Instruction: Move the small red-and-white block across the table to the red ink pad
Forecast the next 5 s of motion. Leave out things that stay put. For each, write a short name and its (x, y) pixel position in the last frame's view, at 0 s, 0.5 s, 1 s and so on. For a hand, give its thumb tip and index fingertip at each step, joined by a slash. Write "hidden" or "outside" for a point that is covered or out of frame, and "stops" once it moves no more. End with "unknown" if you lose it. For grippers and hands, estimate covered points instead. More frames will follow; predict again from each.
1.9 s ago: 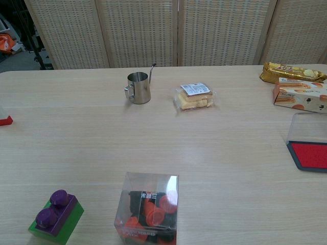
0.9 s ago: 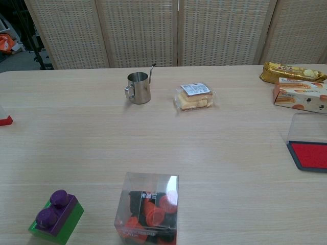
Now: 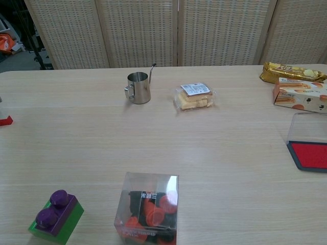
small red-and-white stamp block: (2, 115) (2, 115) (3, 108) (72, 97) (135, 109) (168, 121) (171, 129) stops
left robot hand: outside outside outside (69, 88)/(75, 84) (130, 102)/(135, 96) (163, 115)/(168, 109) (167, 125)/(173, 117) (168, 129)/(177, 101) (133, 90)/(145, 37) outside outside

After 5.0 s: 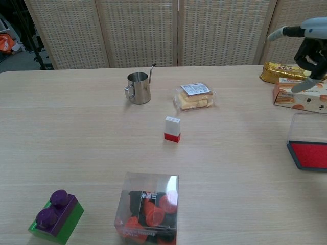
small red-and-white stamp block: (172, 130) (172, 130) (172, 130) (172, 129) (172, 129) (171, 130) (167, 118) (265, 98) (317, 119) (324, 141) (320, 147)
right robot hand: (293, 90)/(269, 39) (199, 119)/(191, 94) (176, 122)/(176, 109) (174, 125)/(174, 113) (172, 125)/(173, 116) (171, 127)/(171, 118) (169, 115)/(166, 107) (269, 93)/(265, 84) outside outside (326, 144)/(323, 135)

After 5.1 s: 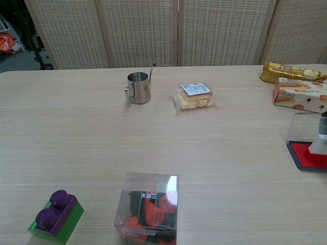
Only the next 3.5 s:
small red-and-white stamp block: (319, 148) (318, 150) (296, 126) (264, 120) (249, 137) (251, 143) (250, 146) (250, 146)
right robot hand: (326, 144)/(323, 135) (324, 146)/(320, 138) (303, 122)/(300, 113) (269, 116)/(266, 108) (253, 133)/(250, 125) (254, 139)/(251, 132) (254, 142)/(248, 133) (255, 132)/(246, 131)

